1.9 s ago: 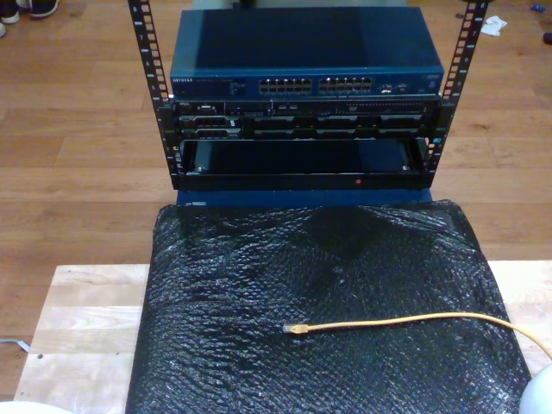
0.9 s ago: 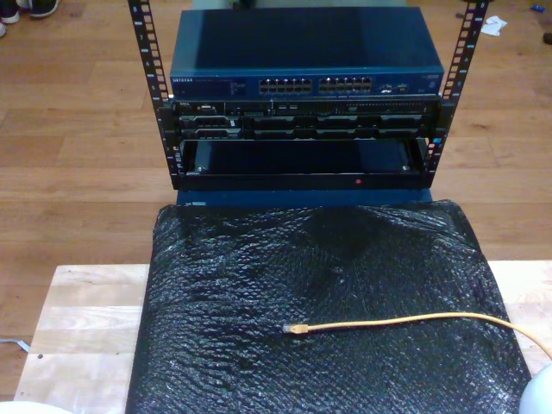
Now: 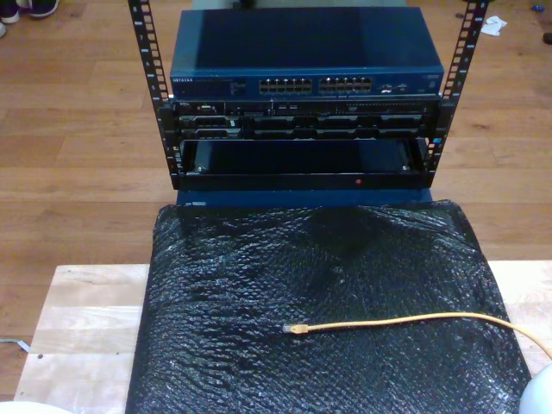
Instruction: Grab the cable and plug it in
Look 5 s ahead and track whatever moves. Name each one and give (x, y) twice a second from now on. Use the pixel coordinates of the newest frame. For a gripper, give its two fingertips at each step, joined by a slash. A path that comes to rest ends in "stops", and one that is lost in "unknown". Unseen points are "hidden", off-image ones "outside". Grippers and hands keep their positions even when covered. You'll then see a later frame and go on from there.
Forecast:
robot's left gripper: outside outside outside outside outside outside outside outside outside (35, 408)/outside (53, 399)/outside

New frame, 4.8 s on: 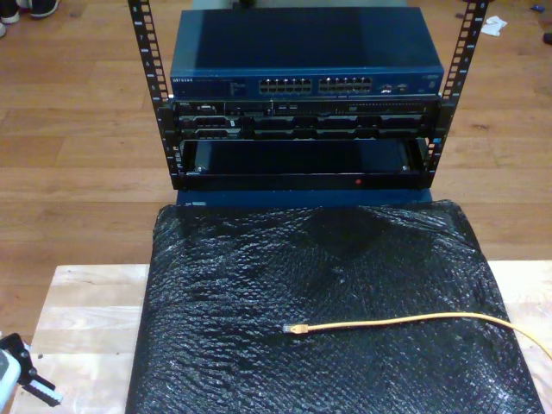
robot's left gripper: (47, 404)/outside (67, 394)/outside (75, 399)/outside (87, 390)/outside (90, 393)/outside (92, 398)/outside stops
robot's right gripper: outside outside outside (496, 262)/(485, 205) (422, 284)/(414, 228) (367, 307)/(359, 255) (339, 333)/(334, 280) (314, 350)/(311, 297) (311, 347)/(308, 301) (315, 341)/(311, 303) (316, 339)/(312, 309)

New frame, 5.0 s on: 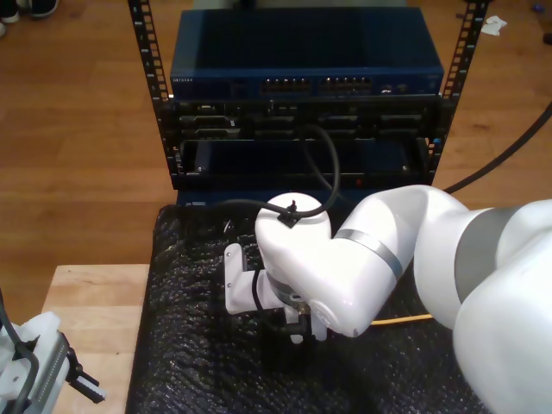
robot's right gripper: (316, 339)/(312, 309) (315, 335)/(313, 313) (319, 328)/(317, 313) (318, 330)/(316, 310) (316, 328)/(315, 309) (316, 329)/(315, 312) (316, 323)/(316, 318) (316, 323)/(316, 317) (311, 329)/(310, 315) (312, 329)/(311, 322) (307, 315)/(305, 308)

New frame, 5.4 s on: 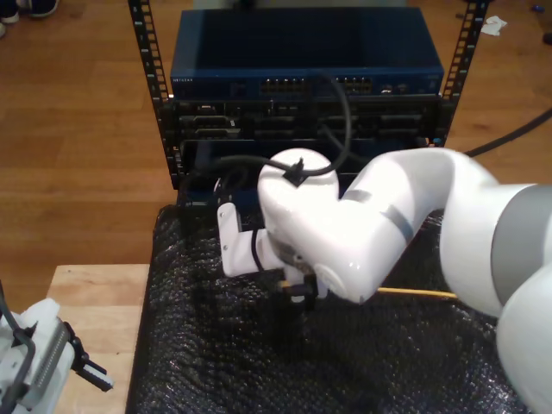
yellow ethernet cable: (428, 293) (433, 295) (438, 294) (443, 296) (438, 289) stops
robot's left gripper: (102, 388)/outside (112, 363)/outside (163, 307)/(144, 366) (197, 242)/(190, 294) (224, 212)/(222, 259) (253, 193)/(251, 240) (263, 197)/(259, 247) (285, 199)/(278, 250) (286, 209)/(282, 246) (287, 215)/(285, 240) (288, 220)/(287, 235)
robot's right gripper: (311, 284)/(310, 277) (316, 283)/(315, 276) (328, 267)/(327, 261) (339, 258)/(338, 251) (331, 244)/(330, 237) (328, 242)/(327, 235) (325, 239)/(324, 233) (324, 243)/(323, 237) (334, 235)/(333, 229) (332, 238)/(331, 232) (328, 241)/(327, 235)

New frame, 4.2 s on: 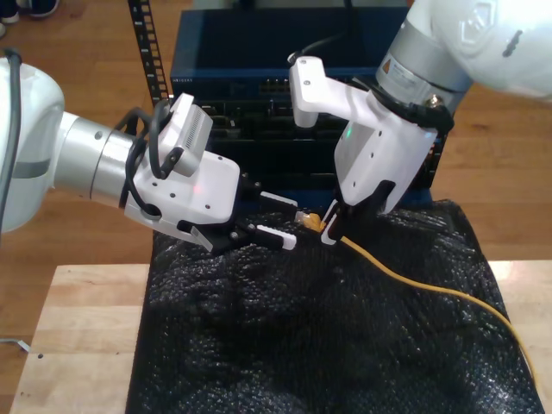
yellow ethernet cable: (439, 289) (437, 290) (435, 291) (433, 292) (433, 296) (433, 299) (425, 292) (417, 286) (411, 280) (407, 271) (403, 265)
robot's left gripper: (287, 213)/(284, 241) (287, 217)/(286, 237) (287, 219)/(286, 234) (289, 225)/(288, 232) (290, 230)/(289, 236) (289, 241)/(288, 246) (247, 227)/(246, 230) (248, 226)/(247, 229) (246, 213)/(243, 215) (236, 204)/(232, 206) (227, 193)/(222, 195)
robot's right gripper: (333, 236)/(333, 230) (330, 240)/(329, 234) (324, 243)/(323, 237) (323, 243)/(322, 237) (325, 246)/(317, 214) (321, 242)/(303, 187) (332, 220)/(303, 156) (328, 213)/(301, 147) (334, 200)/(311, 126) (312, 210)/(289, 132) (283, 212)/(260, 133)

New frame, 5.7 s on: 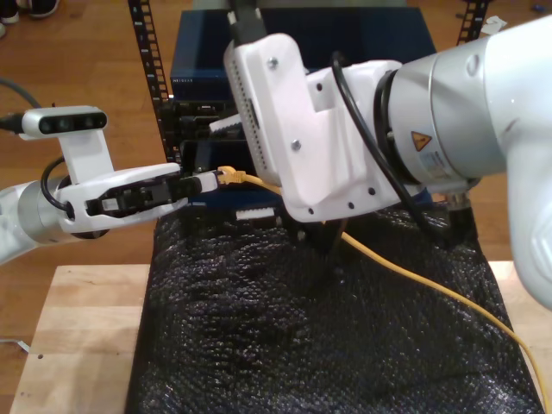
yellow ethernet cable: (395, 268) (392, 268) (392, 268) (391, 268) (390, 267) (391, 262) (393, 256) (400, 248) (417, 238) (433, 227) (470, 223)
robot's left gripper: (217, 187)/(211, 189) (213, 184)/(207, 186) (211, 187)/(204, 188) (209, 184)/(202, 185) (208, 183)/(201, 184) (207, 184)/(199, 185) (207, 184)/(199, 185) (213, 180)/(183, 185) (224, 176)/(164, 186) (231, 166)/(187, 176) (227, 158)/(206, 172)
robot's right gripper: (249, 206)/(226, 127) (246, 194)/(229, 131) (242, 188)/(230, 144) (237, 185)/(228, 152) (229, 188)/(220, 157) (229, 185)/(220, 156) (227, 178)/(221, 160) (226, 172)/(223, 161) (228, 158)/(226, 147) (280, 108)/(280, 98) (362, 120)/(364, 112)

